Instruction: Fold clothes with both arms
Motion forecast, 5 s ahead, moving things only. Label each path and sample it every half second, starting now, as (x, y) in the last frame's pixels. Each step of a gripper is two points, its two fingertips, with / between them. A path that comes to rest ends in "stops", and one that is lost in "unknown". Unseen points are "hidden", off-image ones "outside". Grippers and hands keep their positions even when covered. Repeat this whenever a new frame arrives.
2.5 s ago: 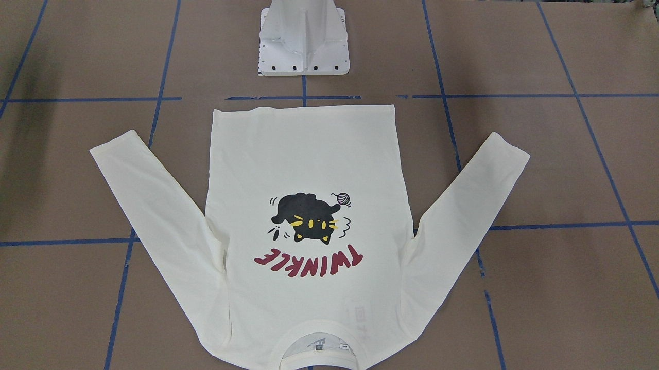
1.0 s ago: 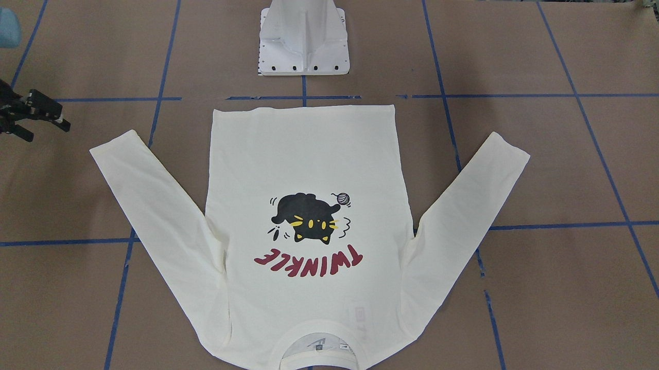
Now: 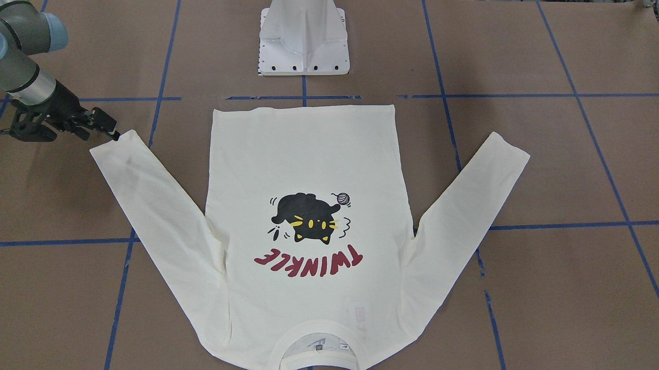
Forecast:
white long-sleeve printed shirt: (310, 237) (310, 237) (310, 237) (310, 237) (310, 237) (311, 237) (318, 237) (326, 237) (331, 237) stops
robot's left gripper: outside outside outside outside outside outside outside outside outside outside outside/(635, 123)
robot's right gripper: (119, 138)/(90, 138) (108, 149)/(81, 147) (107, 151)/(82, 149) (107, 152)/(84, 150) (102, 153)/(95, 153) (118, 148)/(118, 148) (221, 150)/(221, 150) (336, 148)/(335, 148) (399, 177)/(399, 177) (413, 178)/(413, 178) (429, 178)/(410, 180)

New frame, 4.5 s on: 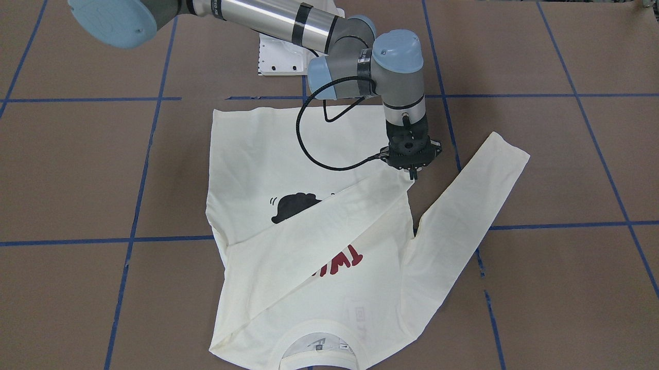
robot's left gripper: outside outside/(634, 123) (600, 137)/(568, 133) (564, 139)/(535, 137) (554, 131)/(527, 126) (556, 137)/(529, 135) (544, 154)/(520, 155) (533, 157)/(512, 159) (532, 157)/(514, 158) (517, 161)/(517, 161) (470, 159)/(469, 159)
robot's right gripper: (414, 178)/(413, 178) (429, 177)/(410, 180) (396, 192)/(355, 191) (273, 205)/(233, 203) (189, 205)/(149, 203) (133, 212)/(91, 210) (103, 202)/(61, 201) (96, 198)/(54, 197) (97, 198)/(55, 197) stops

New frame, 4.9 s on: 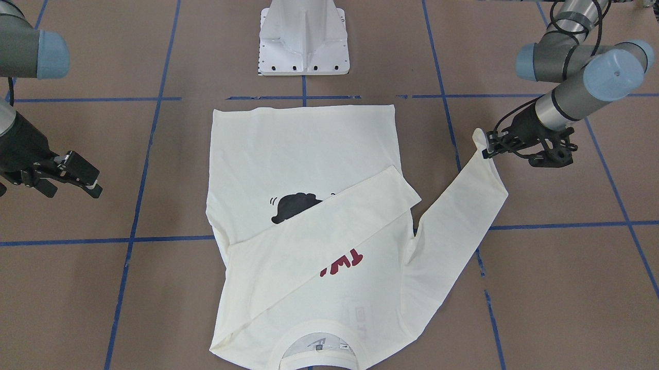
white long-sleeve printed shirt: (329, 238) (319, 239) (313, 239) stops
robot's left gripper: (482, 157)/(481, 157) (367, 169)/(366, 169) (244, 178)/(242, 178) (257, 177)/(233, 180) (353, 162)/(317, 164) (383, 162)/(348, 164) (385, 162)/(350, 164) (385, 162)/(350, 164) (394, 147)/(361, 149) (391, 102)/(365, 110) (396, 93)/(375, 102)
robot's right gripper: (98, 194)/(57, 194) (85, 182)/(43, 182) (78, 176)/(36, 176) (87, 174)/(45, 174) (181, 151)/(146, 145) (232, 118)/(206, 111) (229, 117)/(210, 110) (225, 117)/(210, 111) (219, 113)/(218, 113) (219, 105)/(219, 105) (219, 105)/(218, 105)

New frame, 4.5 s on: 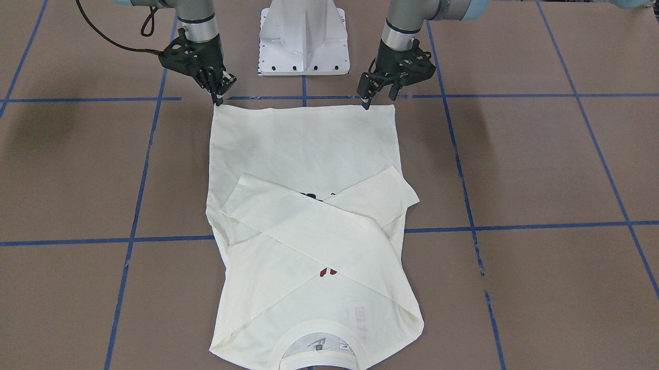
white long-sleeve printed shirt: (311, 238) (311, 238) (311, 238) (311, 238) (311, 238) (310, 233) (306, 216) (303, 203) (301, 197) (301, 203) (301, 223)
robot's left gripper: (391, 102)/(365, 110) (397, 93)/(375, 102) (400, 99)/(380, 108) (401, 103)/(382, 112) (398, 106)/(384, 113) (381, 107)/(381, 107) (376, 90)/(376, 90) (372, 50)/(372, 50) (368, 53)/(368, 53) (384, 114)/(384, 114) (394, 183)/(394, 183)
robot's right gripper: (219, 105)/(219, 105) (219, 105)/(218, 105) (218, 106)/(218, 105) (218, 106)/(217, 106) (218, 105)/(217, 105) (217, 106)/(217, 105) (217, 98)/(216, 97) (207, 56)/(207, 56) (198, 75)/(197, 75) (192, 144)/(192, 144) (181, 210)/(181, 210)

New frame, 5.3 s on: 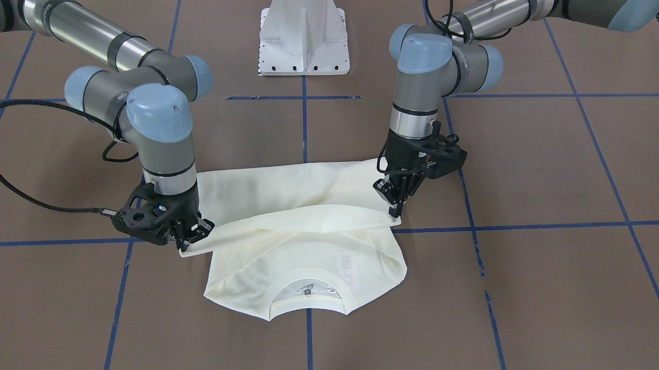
white long-sleeve printed shirt: (301, 235) (301, 236) (301, 237) (302, 237) (302, 237) (301, 237) (298, 236) (277, 209) (246, 165) (245, 152) (243, 141)
robot's left gripper: (395, 216)/(394, 216) (400, 249)/(400, 249) (413, 254)/(399, 261) (418, 254)/(399, 263) (416, 253)/(397, 261) (417, 252)/(398, 261) (417, 252)/(398, 261) (417, 245)/(398, 253) (401, 218)/(382, 222) (377, 168)/(359, 171) (351, 123)/(334, 131)
robot's right gripper: (184, 246)/(183, 246) (188, 277)/(187, 277) (199, 283)/(188, 280) (216, 232)/(200, 225) (207, 191)/(188, 182) (211, 185)/(194, 177) (202, 181)/(201, 181) (196, 130)/(196, 130) (209, 42)/(208, 42) (219, 35)/(202, 31) (218, 98)/(193, 88)

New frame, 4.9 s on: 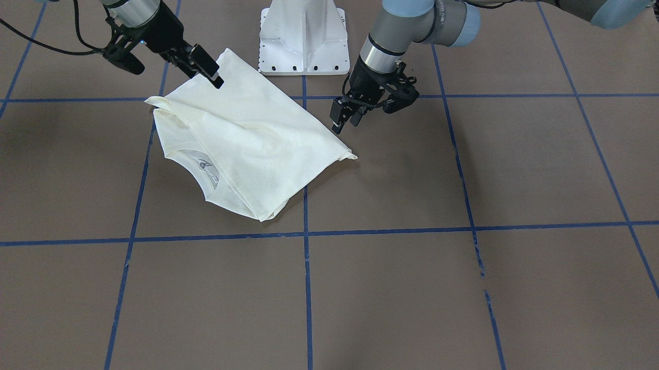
white long-sleeve printed shirt: (243, 141) (243, 141) (243, 141) (243, 141) (244, 141) (252, 145) (259, 149) (296, 196) (304, 212) (309, 223) (309, 223)
robot's left gripper: (353, 126)/(336, 133) (353, 129)/(339, 137) (352, 135)/(338, 143) (350, 140)/(336, 147) (348, 144)/(334, 150) (346, 150)/(336, 154) (353, 165)/(352, 165) (373, 242)/(372, 243) (366, 277)/(358, 281) (379, 244)/(364, 252) (381, 242)/(365, 250)
robot's right gripper: (221, 85)/(195, 76) (212, 144)/(186, 132) (210, 151)/(184, 139) (210, 151)/(184, 139) (203, 157)/(177, 144) (201, 158)/(175, 145) (202, 162)/(176, 148) (224, 182)/(197, 168) (254, 171)/(226, 160) (272, 157)/(244, 147) (273, 154)/(247, 145)

